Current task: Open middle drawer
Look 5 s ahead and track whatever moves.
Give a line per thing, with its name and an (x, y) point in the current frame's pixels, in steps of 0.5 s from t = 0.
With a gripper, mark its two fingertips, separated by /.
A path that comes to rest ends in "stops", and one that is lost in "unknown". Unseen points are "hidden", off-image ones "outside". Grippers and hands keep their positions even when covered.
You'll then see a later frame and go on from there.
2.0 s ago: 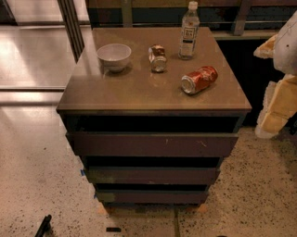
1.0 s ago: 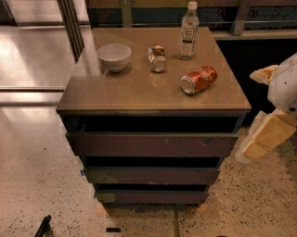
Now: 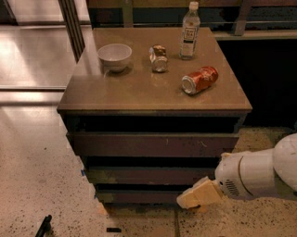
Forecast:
robot gripper: (180, 202)/(223, 156) (180, 198)/(225, 153) (176, 202)/(223, 162) (173, 206)/(222, 173) (175, 200)/(225, 174) (183, 191)/(212, 176) (191, 182)/(199, 179) (193, 181)/(196, 178) (191, 177)/(194, 175) (189, 173)/(192, 171) (187, 169)/(190, 166)

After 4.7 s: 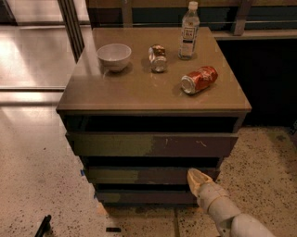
robot gripper: (189, 172)/(192, 169) (186, 167)/(189, 165) (183, 163)/(187, 161) (184, 161)/(187, 159) (187, 163)/(191, 162) (187, 163)/(191, 161) (187, 163)/(191, 161) (183, 160)/(186, 158) (183, 160)/(187, 158) (183, 162)/(187, 160) (184, 165)/(187, 163)

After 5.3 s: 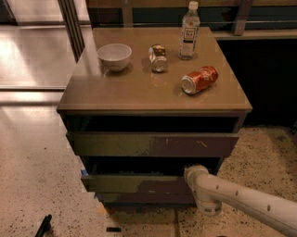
dark gray drawer: (152, 166) (152, 170) (152, 174) (152, 175) (152, 178) (152, 182) (152, 187) (152, 191) (152, 195) stops
robot gripper: (185, 168)/(188, 166) (187, 171)/(190, 169) (188, 174)/(191, 172) (188, 175)/(190, 173) (188, 178)/(190, 175) (187, 184)/(189, 182) (186, 191)/(187, 188) (187, 197)/(189, 194) (189, 203)/(190, 200) (187, 206)/(188, 203) (187, 197)/(189, 194)

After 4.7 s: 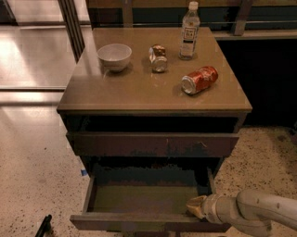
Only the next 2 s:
robot gripper: (187, 206)/(188, 203) (187, 193)/(189, 190) (186, 190)/(190, 184) (183, 192)/(191, 181) (181, 195)/(191, 179)

